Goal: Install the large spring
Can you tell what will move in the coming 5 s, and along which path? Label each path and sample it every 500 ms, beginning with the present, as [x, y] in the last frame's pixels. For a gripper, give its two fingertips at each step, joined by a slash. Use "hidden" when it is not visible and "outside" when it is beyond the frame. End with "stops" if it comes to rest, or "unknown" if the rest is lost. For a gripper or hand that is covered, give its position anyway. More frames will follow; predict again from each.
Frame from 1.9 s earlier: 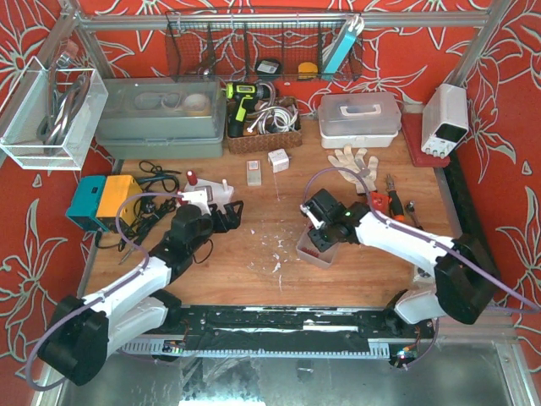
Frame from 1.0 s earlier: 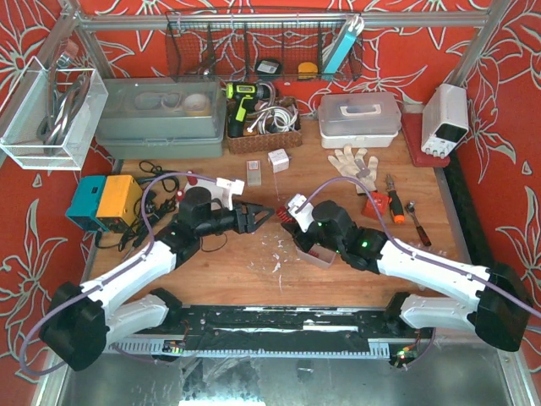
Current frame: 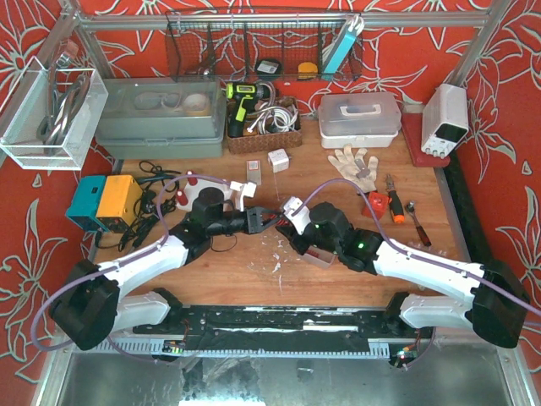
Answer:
large red spring: [276, 217] [250, 203] hidden hidden hidden hidden hidden hidden [217, 206] stops
robot's left gripper: [278, 216]/[281, 217] [257, 203]/[264, 203] [208, 193]/[217, 191] [206, 199]/[215, 196] [208, 195]/[216, 193] [209, 196]/[217, 194] [205, 197]/[224, 192] [220, 191]/[248, 189] [227, 212]/[252, 213] [231, 210]/[253, 211] [232, 210]/[254, 211]
robot's right gripper: [277, 228]/[283, 219] [283, 228]/[307, 206] [303, 225]/[332, 207] [301, 226]/[330, 208] [301, 227]/[329, 209] [301, 227]/[329, 209] [300, 228]/[328, 210] [308, 231]/[329, 217] [312, 241]/[324, 226] [318, 259]/[324, 246] [313, 260]/[319, 248]

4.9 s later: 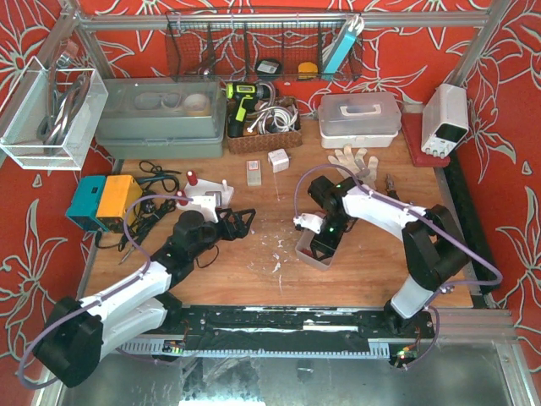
large red spring: [310, 253] [312, 248] [313, 244] [312, 239] [304, 222] [291, 218] [279, 217] [275, 217] [273, 217] [271, 218] [269, 204]
robot's left gripper: [232, 210]/[254, 212] [232, 210]/[254, 211] [231, 210]/[253, 211] [229, 211]/[252, 211] [228, 211]/[250, 211] [243, 207]/[256, 209] [265, 212]/[274, 215] [273, 216]/[282, 218] [275, 217]/[281, 217] [275, 219]/[280, 219] [265, 203]/[271, 204]
robot's right gripper: [316, 260]/[322, 248] [312, 256]/[318, 245] [314, 251]/[318, 243] [316, 248]/[319, 240] [314, 230]/[318, 222] [284, 231]/[288, 221] [278, 224]/[284, 215] [274, 223]/[280, 214] [274, 224]/[279, 215] [275, 226]/[280, 217] [274, 233]/[293, 206]

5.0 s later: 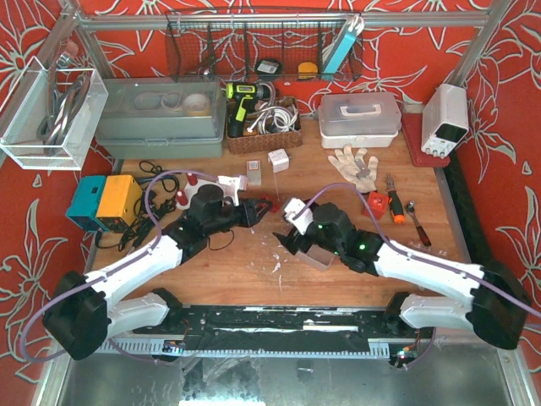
large red spring: [270, 205] [233, 175] hidden hidden hidden hidden hidden [226, 185] stops
robot's left gripper: [265, 204]/[271, 204] [232, 177]/[241, 176] [217, 174]/[226, 173] [218, 176]/[227, 174] [218, 179]/[227, 177] [219, 180]/[229, 178] [204, 173]/[230, 168] [189, 187]/[221, 189] [185, 193]/[215, 196] [178, 197]/[209, 198] [178, 196]/[208, 197]
robot's right gripper: [274, 233]/[293, 206] [302, 211]/[333, 193] [308, 211]/[340, 196] [309, 211]/[341, 197] [309, 211]/[340, 197] [307, 211]/[339, 197] [318, 202]/[351, 190] [373, 184]/[408, 184] [374, 194]/[406, 194] stops

